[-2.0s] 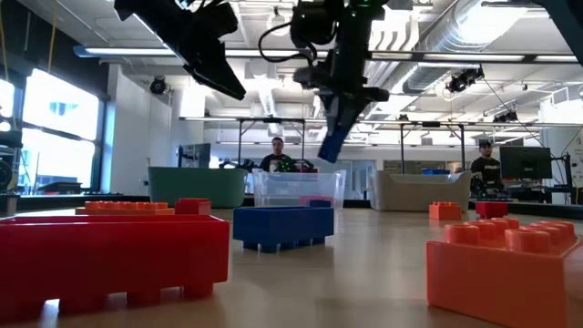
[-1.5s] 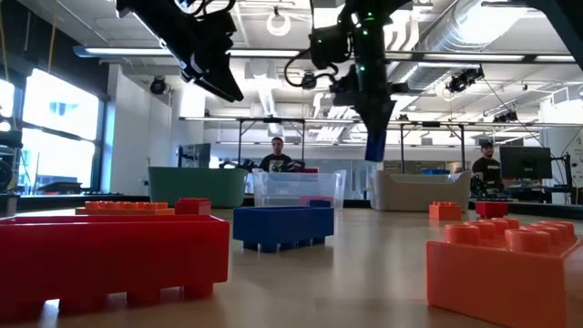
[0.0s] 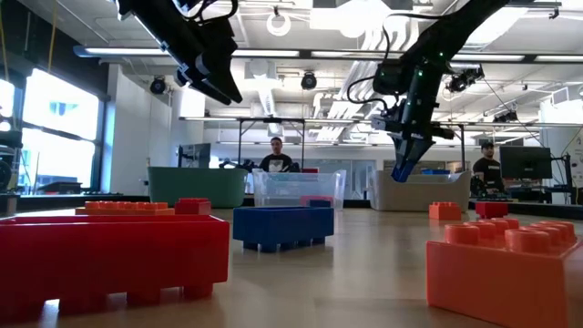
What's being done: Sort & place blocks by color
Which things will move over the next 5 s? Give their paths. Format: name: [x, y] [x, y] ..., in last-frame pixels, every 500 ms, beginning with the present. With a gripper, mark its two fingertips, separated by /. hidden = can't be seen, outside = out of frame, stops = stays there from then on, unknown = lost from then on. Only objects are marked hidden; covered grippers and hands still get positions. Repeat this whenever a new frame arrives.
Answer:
long orange brick: [125, 217] [125, 217] [125, 217] [125, 217] [125, 217] [125, 217] [125, 217] [125, 217] [137, 214] [216, 128] [214, 128]
robot's left gripper: [230, 102]/[240, 101] [233, 103]/[242, 101] [235, 103]/[243, 100] [222, 112]/[224, 108] [210, 100]/[200, 88] [175, 122]/[154, 110] [151, 195]/[125, 200] [141, 235]/[115, 247] [148, 227]/[136, 232] [214, 140]/[213, 140] [205, 132]/[209, 133]
robot's right gripper: [400, 169]/[406, 170] [397, 169]/[405, 170] [392, 163]/[406, 166] [376, 131]/[391, 138] [367, 121]/[381, 131] [366, 119]/[379, 129] [366, 120]/[379, 129] [366, 120]/[379, 129] [366, 120]/[379, 129] [367, 119]/[380, 129] [368, 117]/[384, 128]

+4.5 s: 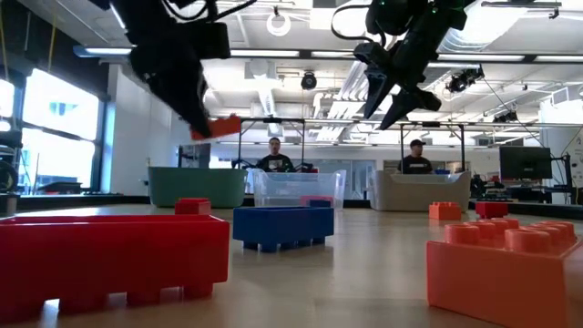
long orange brick: [216, 128] [214, 128] [200, 147] [202, 159] hidden hidden hidden hidden hidden hidden hidden
small red brick: [492, 210] [492, 210] [492, 210] [492, 210] [492, 210] [492, 210] [492, 210] [492, 210] [492, 210] [479, 207] [436, 177]
robot's left gripper: [214, 140]/[213, 140] [205, 132]/[209, 133] [192, 148]/[197, 149] [196, 159]/[202, 161] [197, 158]/[205, 161] [198, 158]/[206, 161] [199, 140]/[207, 142] [201, 124]/[209, 126] stops
robot's right gripper: [367, 119]/[380, 129] [368, 117]/[384, 128] [383, 117]/[404, 127] [461, 132]/[486, 130] [468, 131]/[492, 128] [466, 135]/[493, 130] [470, 176]/[498, 172] [476, 195]/[505, 192] [479, 211]/[509, 209] [477, 217]/[492, 217] [401, 177]/[413, 181]

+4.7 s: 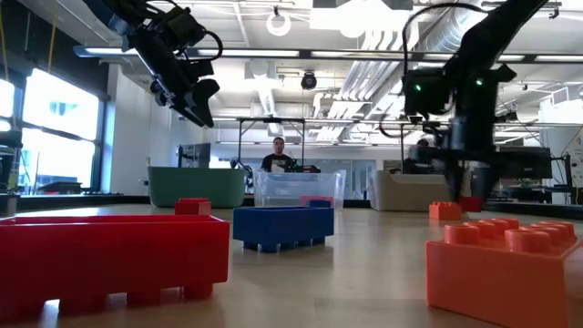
small red brick: [470, 204] [413, 160] [356, 115] [318, 125] [319, 162] [318, 176] [314, 185] [311, 193] stops
robot's left gripper: [202, 122]/[210, 123] [202, 122]/[210, 123] [202, 123]/[211, 123] [207, 123]/[217, 121] [207, 123]/[217, 121] [208, 123]/[218, 120] [216, 121]/[225, 119] [228, 118]/[235, 115] [235, 114]/[240, 112] [237, 114]/[240, 111] [240, 111]/[245, 104]
robot's right gripper: [456, 209]/[471, 210] [376, 157]/[386, 162] [341, 109]/[348, 115] [307, 122]/[313, 127] [310, 165]/[317, 168] [311, 167]/[322, 172] [317, 146]/[328, 153] [337, 135]/[351, 145] [373, 124]/[391, 138] [495, 99]/[501, 120] outside

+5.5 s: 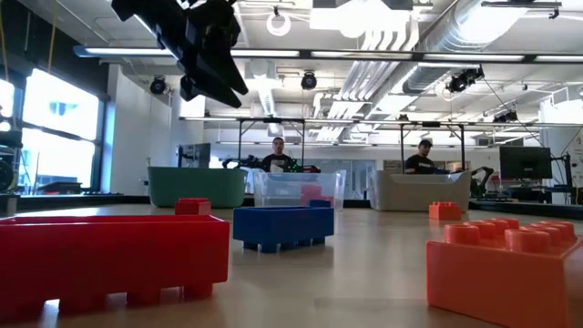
long blue brick: hidden hidden hidden hidden hidden hidden hidden [503, 145] [458, 144] [413, 143] [408, 152]
robot's left gripper: [242, 107]/[248, 97] [242, 102]/[248, 90] [242, 101]/[247, 88] [242, 101]/[247, 89] [242, 101]/[247, 89] [243, 101]/[246, 90] [245, 99]/[245, 91] [246, 98]/[246, 90] [249, 96]/[253, 85] stops
robot's right gripper: outside outside outside outside outside outside outside [470, 148]/[483, 156] [376, 149]/[385, 153] [379, 153]/[386, 155] [402, 151]/[409, 151]

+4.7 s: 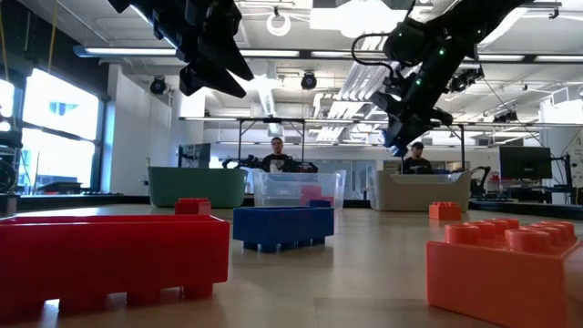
long blue brick: [394, 143] [416, 158] [421, 170] hidden hidden hidden hidden hidden hidden hidden hidden
robot's left gripper: [247, 98]/[254, 84] [247, 98]/[253, 85] [246, 96]/[252, 80] [246, 94]/[251, 78] [244, 97]/[250, 80] [243, 92]/[247, 71] [236, 89]/[241, 63] [235, 92]/[242, 66] [236, 93]/[244, 70] stops
robot's right gripper: [387, 147]/[395, 148] [411, 160]/[419, 159] [415, 177]/[427, 176] [407, 162]/[422, 164] [389, 126]/[404, 135] [384, 105]/[400, 120] [422, 80]/[447, 104] [527, 93]/[561, 112] [578, 103]/outside outside outside

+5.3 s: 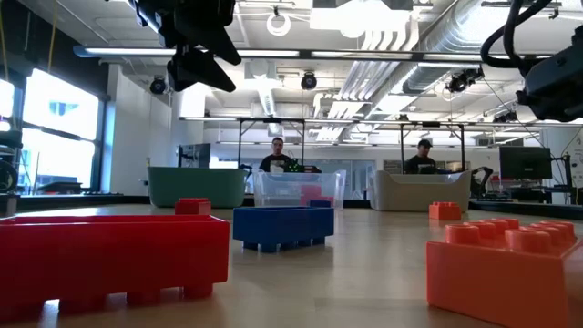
small orange brick: hidden hidden hidden hidden [379, 123] [312, 96] [292, 67] [294, 56] stops
robot's left gripper: [237, 93]/[243, 72] [238, 93]/[243, 72] [239, 95]/[245, 77] [243, 102]/[248, 86] [252, 94]/[253, 74] [265, 72]/[266, 48] [267, 66]/[271, 41] [276, 67]/[280, 38] [282, 60]/[285, 30] [290, 64]/[293, 34] [291, 61]/[294, 31]
robot's right gripper: outside outside outside [523, 179]/[554, 194] [354, 119]/[368, 135] [290, 82]/[297, 96] [286, 60]/[289, 73] [290, 51]/[291, 63] stops

